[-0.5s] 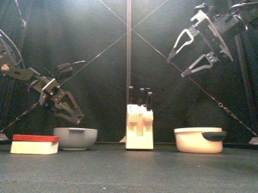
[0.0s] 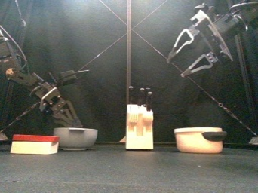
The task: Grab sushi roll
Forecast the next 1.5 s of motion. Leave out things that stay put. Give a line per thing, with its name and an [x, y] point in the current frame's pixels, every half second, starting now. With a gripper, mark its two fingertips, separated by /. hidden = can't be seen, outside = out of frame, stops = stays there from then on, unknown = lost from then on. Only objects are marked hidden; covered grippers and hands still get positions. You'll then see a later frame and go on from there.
left gripper: [78, 131]/[82, 127] [75, 135]/[80, 132] [71, 135]/[77, 132] [73, 135]/[77, 133]

